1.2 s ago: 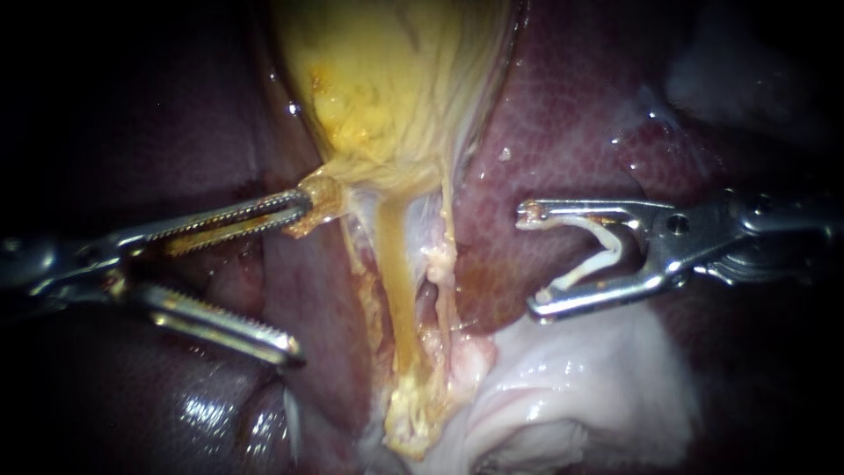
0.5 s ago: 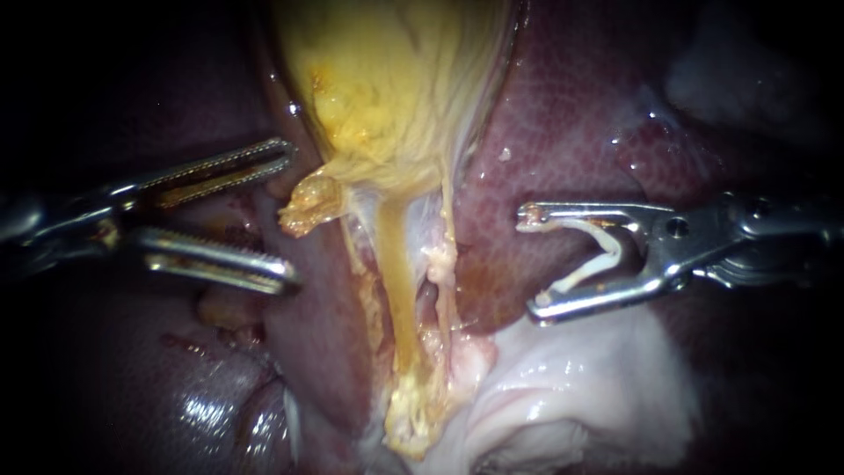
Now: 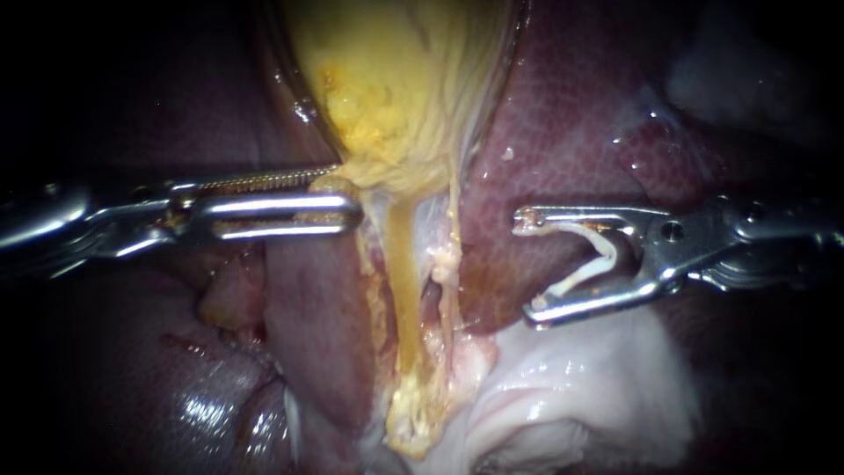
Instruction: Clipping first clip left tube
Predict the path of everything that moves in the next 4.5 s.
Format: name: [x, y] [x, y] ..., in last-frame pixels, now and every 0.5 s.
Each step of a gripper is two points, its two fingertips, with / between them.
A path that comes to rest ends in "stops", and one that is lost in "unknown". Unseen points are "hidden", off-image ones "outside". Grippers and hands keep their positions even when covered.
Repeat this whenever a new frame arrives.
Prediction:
white surgical clip: [575, 259] [572, 262] [525, 288] [453, 328] [433, 344] [436, 334] [446, 318] [430, 335] [415, 372] [396, 400]
yellow gallbladder with ducts: [400, 116] [391, 116] [378, 116] [379, 117] [382, 118] [382, 119] [382, 119] [384, 119] stops
left gripper: [339, 169]/[357, 211] [318, 179]/[328, 195] [278, 169]/[287, 185] [281, 174]/[290, 190] [286, 181]/[296, 197] [289, 182]/[298, 198] [290, 182]/[299, 198] [293, 182]/[302, 198] [299, 170]/[309, 187] [321, 164]/[331, 183]
right gripper: [514, 218]/[526, 318] [511, 221]/[523, 319] [471, 248]/[479, 342] [409, 292]/[412, 379] [390, 311]/[389, 392] [395, 304]/[398, 380] [406, 289]/[414, 362] [394, 305]/[398, 380] [381, 342]/[381, 424] [348, 377]/[368, 447]

